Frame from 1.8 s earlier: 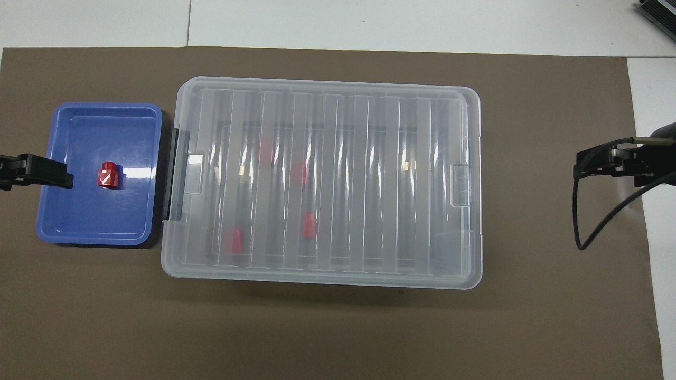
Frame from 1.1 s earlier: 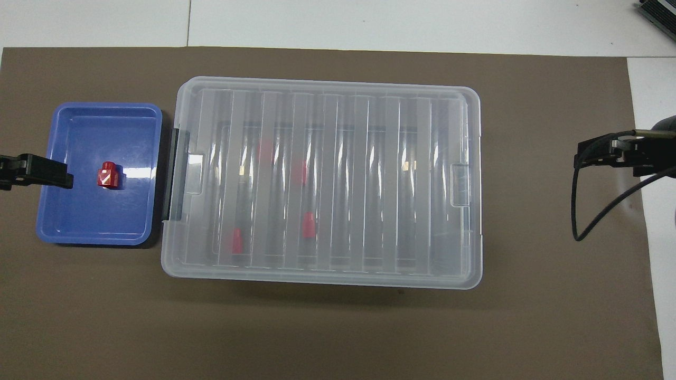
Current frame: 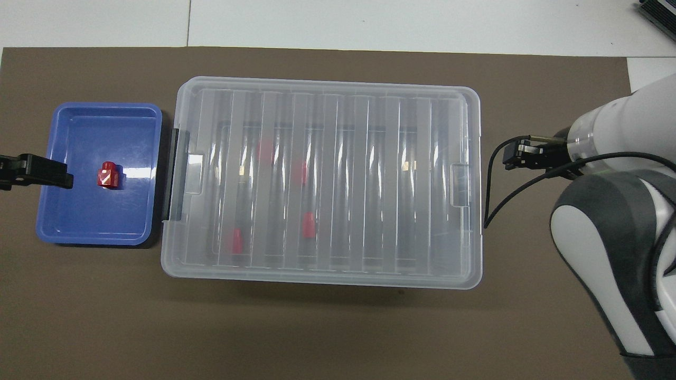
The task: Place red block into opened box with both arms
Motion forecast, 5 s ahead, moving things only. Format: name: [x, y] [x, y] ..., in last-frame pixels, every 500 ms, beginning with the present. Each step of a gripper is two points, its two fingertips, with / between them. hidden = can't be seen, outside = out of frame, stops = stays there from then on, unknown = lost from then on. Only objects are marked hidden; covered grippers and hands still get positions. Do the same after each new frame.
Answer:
clear ribbed plastic lid: [325, 180] [325, 180] [326, 180] [334, 180] [345, 180] [379, 181] [406, 182] [429, 183] [442, 184] [448, 185] [451, 185]
red block: [108, 175] [108, 175] [108, 175] [108, 175] [108, 175] [108, 175] [108, 175] [108, 175] [108, 175] [107, 172] [97, 159]
robot's left gripper: [65, 180]/[6, 182] [67, 183]/[8, 185] [64, 179]/[5, 181] [64, 183]/[9, 185] [63, 183]/[9, 185] [66, 179]/[17, 179] [93, 171]/[50, 171] [115, 171]/[76, 170] [127, 173]/[91, 172] [117, 175]/[104, 175] [107, 161]/[93, 161]
robot's right gripper: [546, 171]/[510, 163] [511, 179]/[472, 174] [503, 191]/[465, 186] [508, 193]/[471, 189] [529, 190]/[491, 186] [565, 186]/[527, 184] [592, 186]/[554, 185] [612, 186]/[574, 187] [625, 187]/[587, 188] [634, 189]/[596, 189] [644, 181]/[596, 179]

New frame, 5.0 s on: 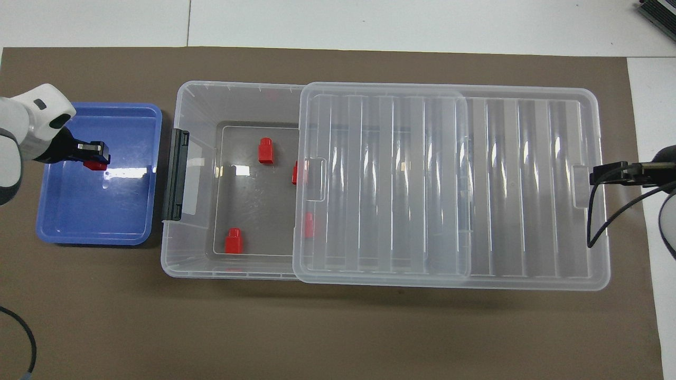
red block: [95, 157] [129, 136] [199, 145] [248, 178] [253, 181] [255, 181] [254, 183] stops
robot's left gripper: [106, 159]/[91, 159] [137, 133]/[120, 137] [209, 140]/[191, 145] [254, 175]/[240, 177] [259, 179]/[245, 181] [262, 178]/[248, 180] [261, 181]/[248, 182] [260, 183]/[245, 184] [266, 173]/[233, 176] [251, 160]/[213, 165] [174, 154]/[117, 160]
robot's right gripper: [643, 181]/[595, 179] [662, 178]/[606, 170] outside/[618, 170] [663, 180]/[604, 169] [658, 183]/[600, 172] [657, 182]/[599, 171] [654, 179]/[600, 169] [634, 171]/[626, 168] [631, 178]/[630, 178] [617, 182]/[617, 181] [609, 180]/[609, 180]

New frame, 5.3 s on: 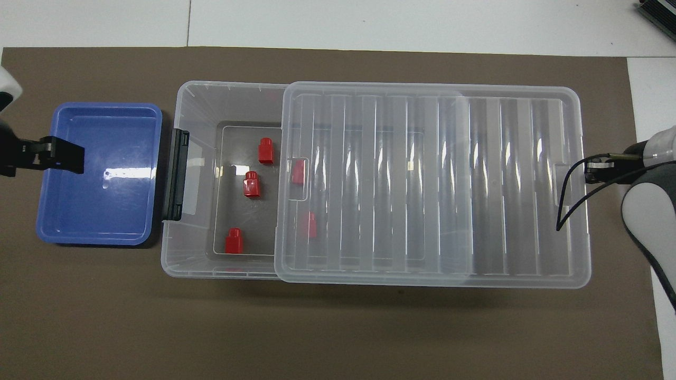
clear ribbed plastic lid: [432, 184] [389, 182] [354, 182] [337, 182] [330, 182] stops
robot's left gripper: [75, 165]/[9, 169] [62, 181]/outside [63, 183]/outside [91, 185]/[29, 182] [124, 189]/[63, 181] [119, 188]/[59, 181] [118, 188]/[58, 181] [112, 187]/[51, 181] stops
robot's right gripper: [589, 177]/[588, 177] [547, 175]/[547, 175] [512, 178]/[512, 178] [495, 181]/[494, 181] [490, 182]/[490, 182] [507, 185]/[506, 185] [581, 179]/[545, 174] [641, 168]/[582, 157] [643, 174]/[585, 164] [641, 184]/[583, 174] [639, 184]/[581, 174]

